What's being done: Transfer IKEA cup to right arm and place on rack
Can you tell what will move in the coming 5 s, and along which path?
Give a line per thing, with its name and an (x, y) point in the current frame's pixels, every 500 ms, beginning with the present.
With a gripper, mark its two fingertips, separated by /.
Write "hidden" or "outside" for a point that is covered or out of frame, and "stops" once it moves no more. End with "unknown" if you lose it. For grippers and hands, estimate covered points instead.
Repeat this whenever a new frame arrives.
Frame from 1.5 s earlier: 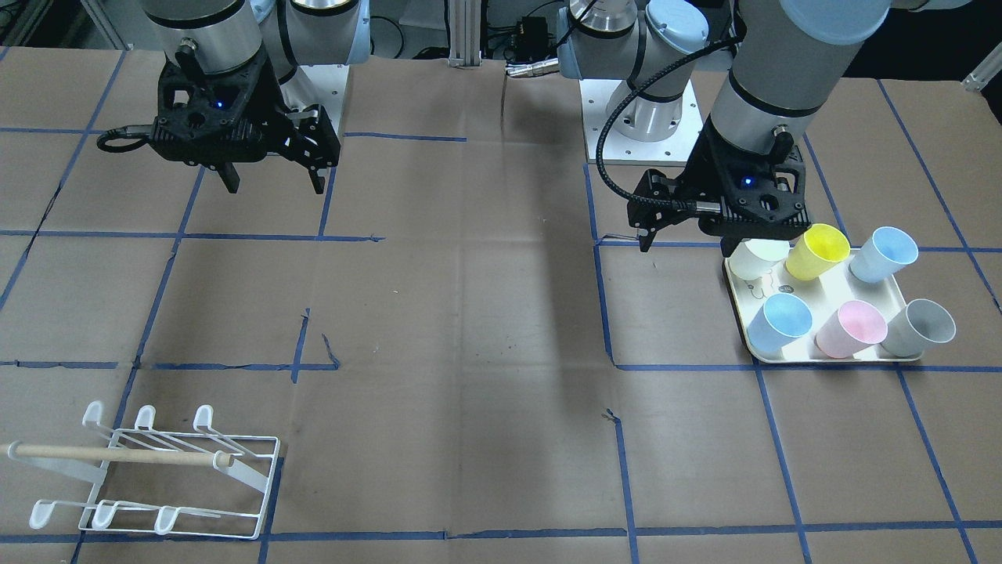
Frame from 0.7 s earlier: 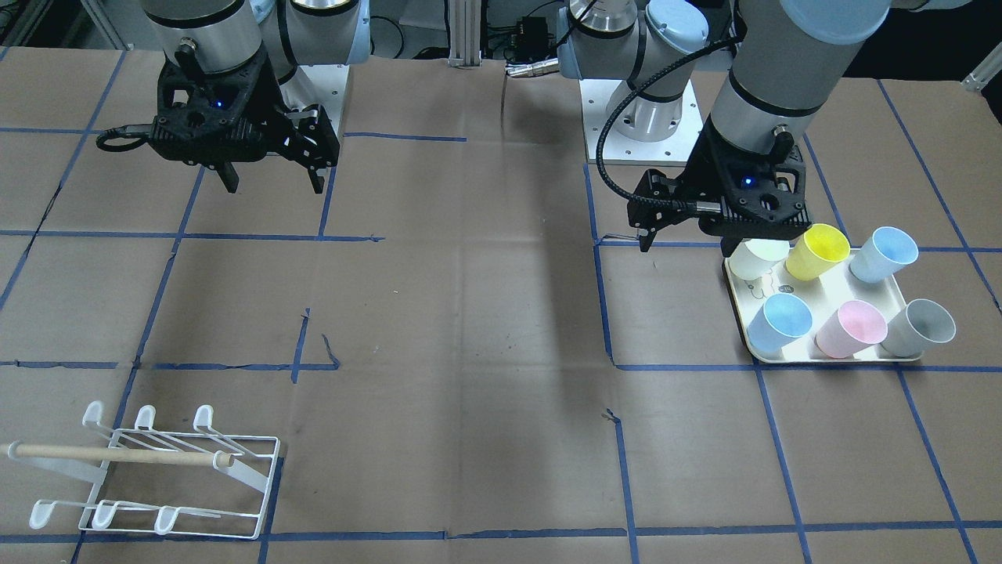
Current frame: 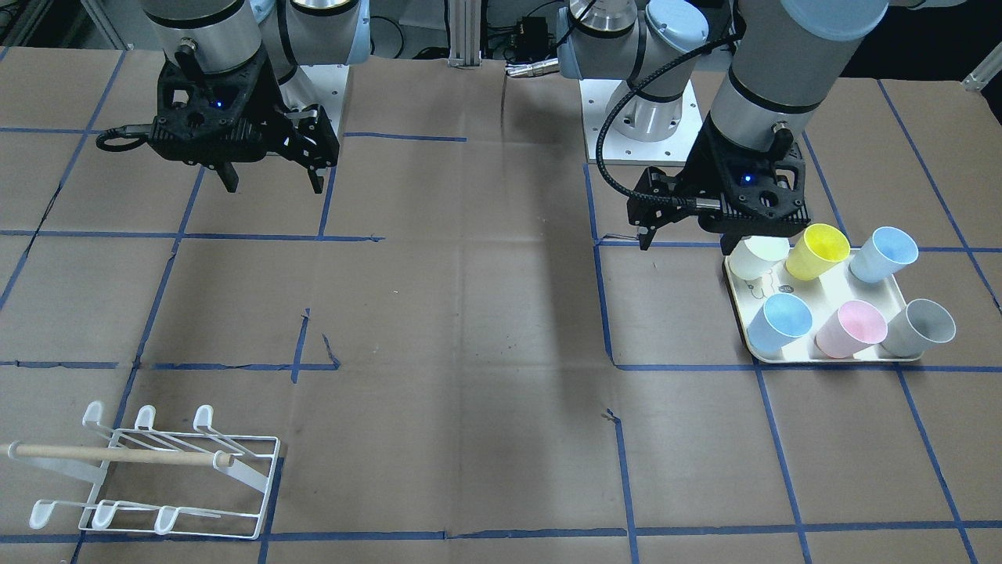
light blue cup: (780, 323) (780, 323) (780, 323) (780, 323) (780, 323) (780, 323) (780, 323) (780, 323) (786, 321) (834, 306) (827, 331)
robot's left gripper: (720, 251)/(646, 247) (743, 253)/(668, 246) (837, 254)/(768, 251) (865, 263)/(798, 260) (830, 300)/(770, 298) (798, 315)/(743, 313) (786, 320)/(733, 318) (789, 322)/(743, 321) (780, 322)/(765, 322) (814, 304)/(812, 304) (832, 302)/(830, 302)
robot's right gripper: (317, 189)/(240, 188) (318, 189)/(240, 188) (318, 189)/(241, 188) (318, 189)/(241, 188) (326, 193)/(250, 191) (340, 223)/(275, 212) (348, 234)/(305, 215) (366, 241)/(334, 230) (398, 223)/(369, 231) (409, 211)/(379, 226) (408, 210)/(379, 226)

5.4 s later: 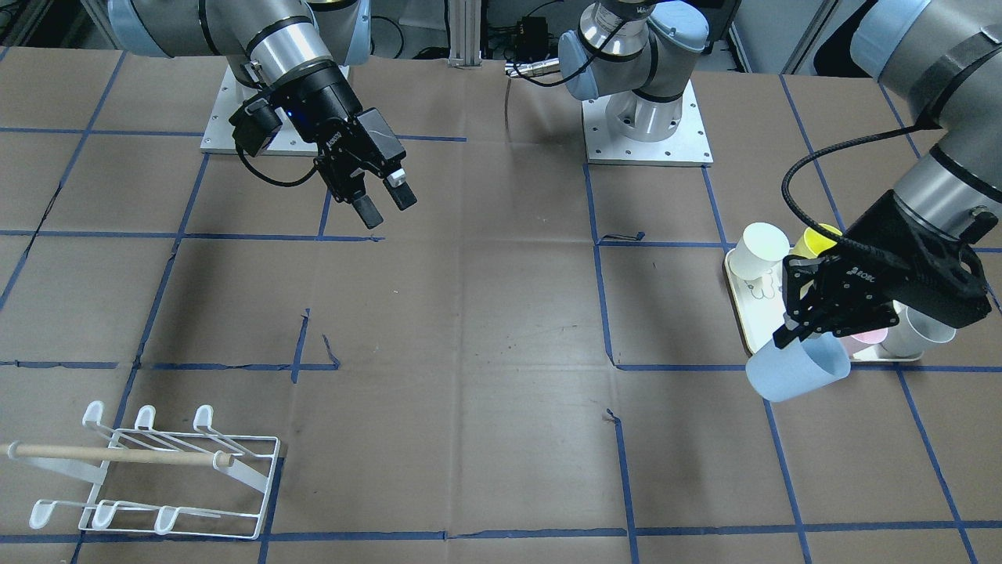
light blue cup: (798, 367) (703, 367) (608, 368) (533, 346) (498, 324) (492, 314) (486, 304) stops
robot's left gripper: (778, 345)/(776, 345) (679, 359)/(678, 358) (590, 336)/(589, 334) (525, 317)/(524, 316) (492, 289)/(491, 288) (484, 276)/(483, 275) stops
robot's right gripper: (407, 209)/(378, 226) (406, 213)/(377, 229) (404, 227)/(385, 236) (399, 252)/(395, 259) (423, 279)/(425, 286) (435, 303)/(436, 305) (443, 310)/(446, 307) (449, 315)/(452, 312) (462, 322)/(463, 317) (469, 325)/(469, 320) (474, 327)/(473, 322)

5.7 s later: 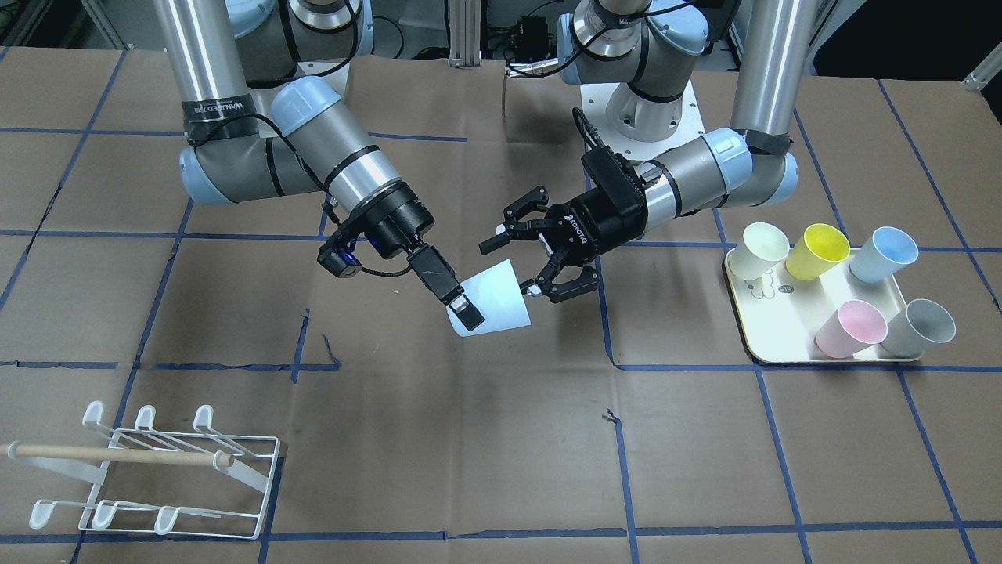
light blue cup: (488, 299) (468, 311) (448, 323) (390, 351) (313, 387) (231, 443) (147, 501) (124, 522) (142, 516) (159, 513) (169, 517)
robot's left gripper: (500, 294)/(480, 257) (541, 312)/(503, 254) (611, 332)/(562, 274) (685, 404)/(619, 358) (717, 441)/(645, 421) (727, 351)/(655, 345) (736, 234)/(664, 234) (765, 204)/(695, 202) (818, 195)/(756, 191) (819, 215)/(763, 211) (783, 237)/(732, 234)
robot's right gripper: (476, 325)/(476, 320) (479, 322)/(478, 319) (453, 338)/(453, 337) (371, 371)/(361, 382) (314, 392)/(277, 411) (223, 438)/(165, 450) (145, 508)/(74, 517) (139, 555)/outside (165, 539)/(101, 546) (174, 529)/(111, 536) (183, 522)/(96, 531)

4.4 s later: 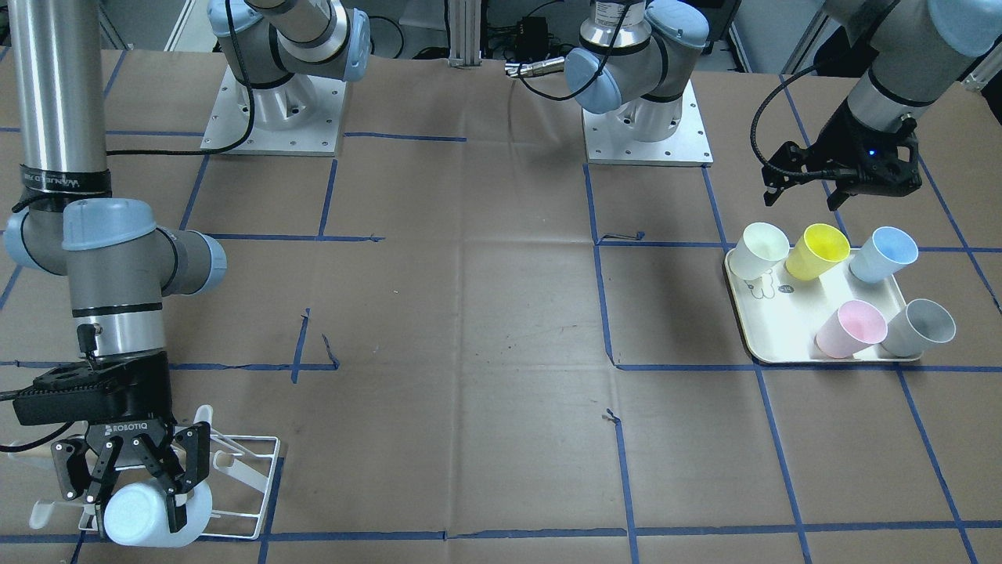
light blue cup: (157, 512) (167, 516) (177, 520) (186, 523) stops
white cup: (759, 252) (759, 252) (759, 252) (761, 253) (785, 257) (809, 262) (830, 286) (847, 333) (815, 396) (718, 383) (613, 355)
robot's left gripper: (825, 207)/(767, 203) (791, 233)/(738, 230) (770, 244)/(720, 241) (766, 240)/(720, 237) (754, 241)/(738, 240) (771, 252)/(769, 252) (832, 238)/(830, 237) (839, 291)/(837, 290) (800, 361)/(798, 359) (680, 356)/(678, 354) (579, 315)/(577, 314)
robot's right gripper: (174, 529)/(112, 536) (183, 522)/(97, 531) (175, 518)/(86, 528) (172, 496)/(74, 509) (227, 431)/(124, 452) (324, 363)/(249, 381) (368, 330)/(307, 351) (362, 314)/(329, 332) (369, 295)/(367, 309) (363, 283)/(385, 294) (387, 284)/(411, 290)

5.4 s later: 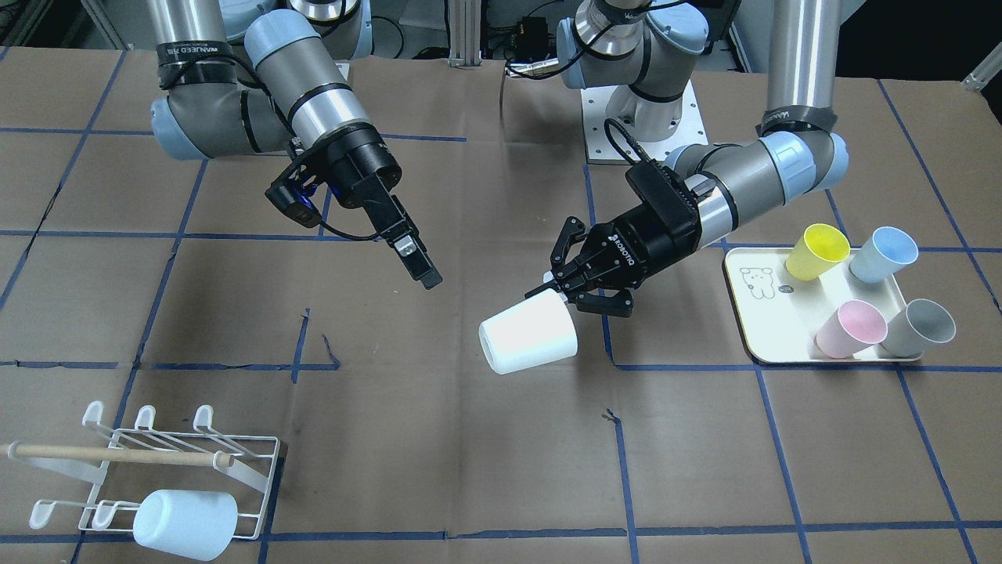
white cup: (529, 332) (517, 321) (517, 321) (517, 321) (517, 321) (517, 321) (518, 321) (521, 321) (518, 324) (482, 344) (446, 364)
robot's left gripper: (528, 305)/(527, 303) (516, 296)/(515, 294) (516, 296)/(515, 294) (516, 296)/(515, 294) (517, 297)/(516, 295) (517, 297)/(516, 295) (517, 296)/(516, 295) (518, 297)/(516, 295) (529, 313)/(511, 281) (602, 333)/(557, 272) (685, 367)/(626, 310)
robot's right gripper: (423, 277)/(435, 285) (445, 289)/(449, 295) (478, 304)/(476, 307) (498, 319)/(493, 320) (504, 326)/(498, 328) (507, 332)/(501, 332) (513, 332)/(507, 333) (519, 333)/(513, 334) (520, 331)/(514, 332) (520, 330)/(515, 333) (458, 366)/(459, 368)

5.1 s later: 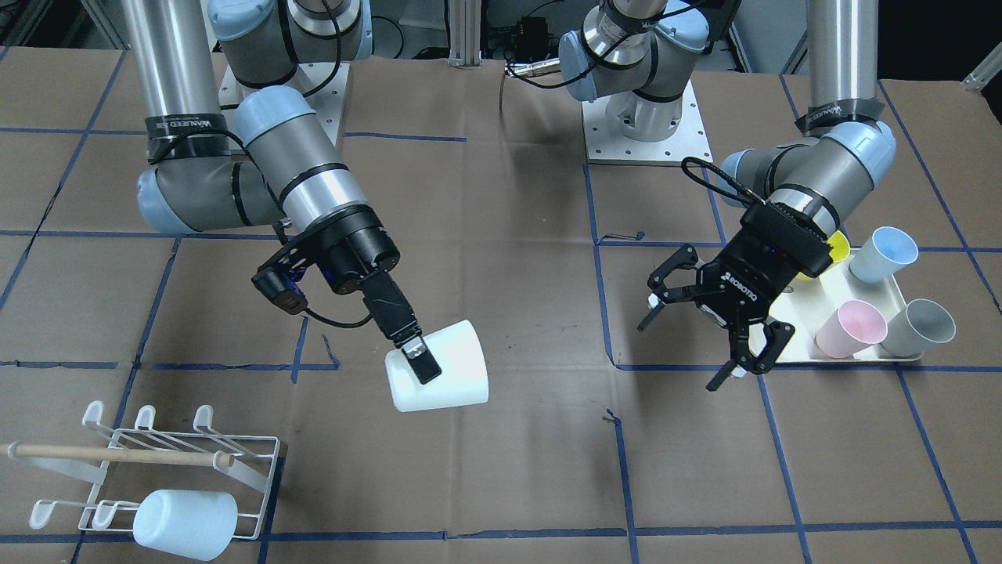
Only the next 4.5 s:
white cup: (438, 368) (303, 415) (167, 462) (42, 505) (33, 513) (25, 522) (25, 524) (36, 519) (48, 517) (59, 515)
robot's left gripper: (702, 385)/(639, 329) (756, 447)/(683, 412) (729, 381)/(654, 372) (721, 268)/(646, 266) (720, 243)/(644, 240) (723, 251)/(648, 247) (724, 250)/(648, 246) (728, 246)/(652, 243) (728, 244)/(652, 242) (722, 237)/(648, 235)
robot's right gripper: (435, 375)/(436, 378) (329, 410)/(306, 427) (212, 457)/(154, 476) (57, 509)/outside outside (24, 536)/outside (43, 531)/outside (59, 524)/outside (61, 519)/outside (43, 519)/outside

